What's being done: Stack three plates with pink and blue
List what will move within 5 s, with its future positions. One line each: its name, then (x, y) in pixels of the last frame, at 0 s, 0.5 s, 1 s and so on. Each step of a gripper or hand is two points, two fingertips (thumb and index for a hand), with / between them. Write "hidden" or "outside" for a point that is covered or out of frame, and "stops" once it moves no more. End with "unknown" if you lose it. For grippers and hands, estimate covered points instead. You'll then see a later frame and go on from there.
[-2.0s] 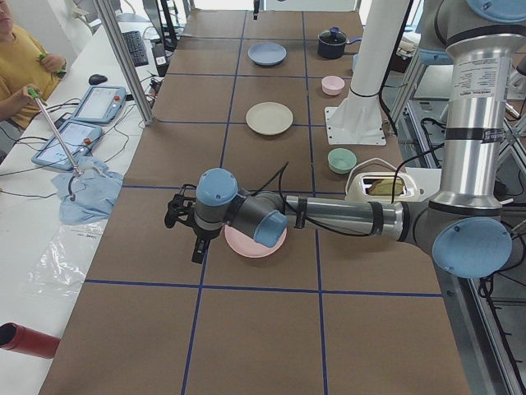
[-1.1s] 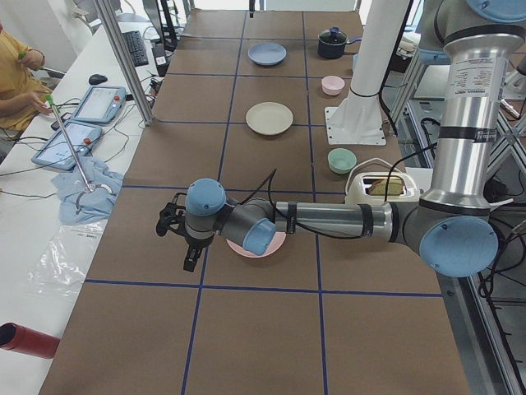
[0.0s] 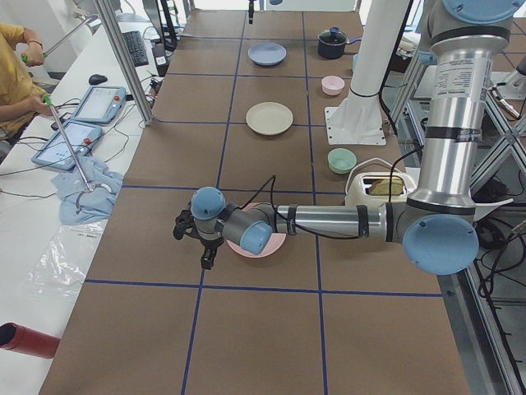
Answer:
pink plate: (256, 230) (256, 230) (256, 230) (257, 227) (257, 225) (262, 186) (267, 137) (271, 106) (269, 117) stops
left gripper: (204, 268)/(210, 269) (218, 266)/(224, 268) (228, 264)/(235, 266) (230, 261)/(236, 263) (232, 258)/(237, 260) (238, 213)/(242, 214) (245, 156)/(249, 157) (250, 117)/(253, 118) (251, 124)/(254, 124) (248, 122)/(252, 123) (244, 119)/(249, 120)
right gripper: (250, 24)/(252, 24) (250, 26)/(253, 26) (251, 27)/(253, 27) (251, 28)/(253, 28) (251, 28)/(252, 28) (250, 29)/(252, 29) (249, 30)/(252, 30) (249, 31)/(251, 31) (249, 31)/(251, 31) (253, 37)/(255, 36) (257, 43)/(259, 42)
hand on the left: (44, 100)/(52, 110) (46, 98)/(53, 109) (47, 97)/(53, 108) (47, 96)/(52, 108) (48, 95)/(52, 107) (40, 101)/(45, 110) (31, 108)/(36, 115) (25, 113)/(30, 118) outside outside outside
hand on the right: (24, 55)/(26, 64) (37, 61)/(40, 70) (49, 64)/(52, 73) (56, 65)/(61, 72) (63, 66)/(70, 71) (54, 71)/(60, 76) (41, 78)/(47, 81) (27, 75)/(32, 78) (6, 47)/(11, 50) outside outside

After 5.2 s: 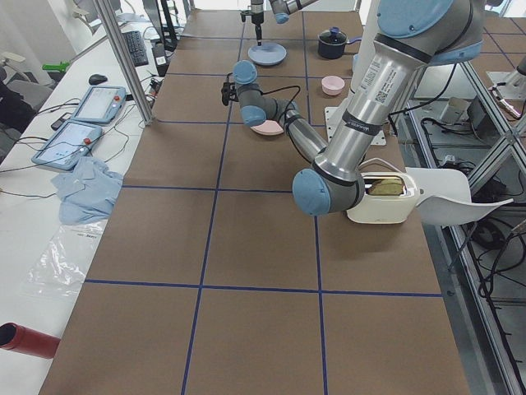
blue plate: (267, 54) (263, 55) (259, 55) (256, 55) (259, 70) (264, 84) (270, 96) (273, 106) (271, 112) (270, 116) (270, 116)
left gripper: (243, 118)/(248, 119) (244, 118)/(249, 119) (244, 118)/(249, 119) (243, 117)/(248, 118) (236, 116)/(241, 117) (234, 116)/(239, 117) (234, 116)/(239, 117) (233, 121)/(238, 121) (230, 136)/(235, 137) (220, 164)/(225, 165) (197, 218)/(203, 219)
right gripper: (259, 45)/(261, 44) (258, 45)/(260, 44) (257, 44)/(259, 44) (256, 45)/(258, 45) (259, 60)/(261, 60) (264, 73)/(267, 73) (270, 84)/(272, 84) (272, 90)/(274, 89) (264, 81)/(268, 80) (258, 69)/(262, 66) (254, 47)/(258, 46)

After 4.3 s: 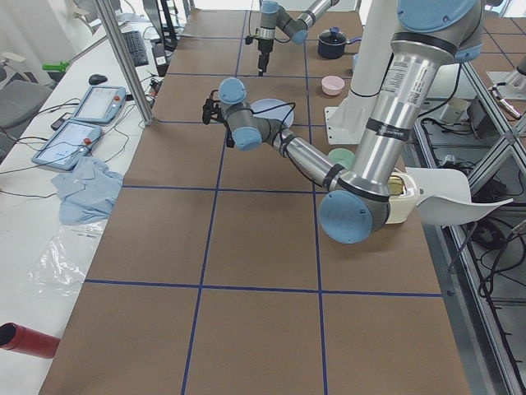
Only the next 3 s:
left gripper: (228, 146)/(233, 147) (205, 200)/(210, 201) (182, 253)/(188, 255) (170, 282)/(176, 284) stops
right gripper: (260, 76)/(264, 73) (256, 54)/(259, 53) (252, 33)/(255, 32) (250, 20)/(252, 20) stops

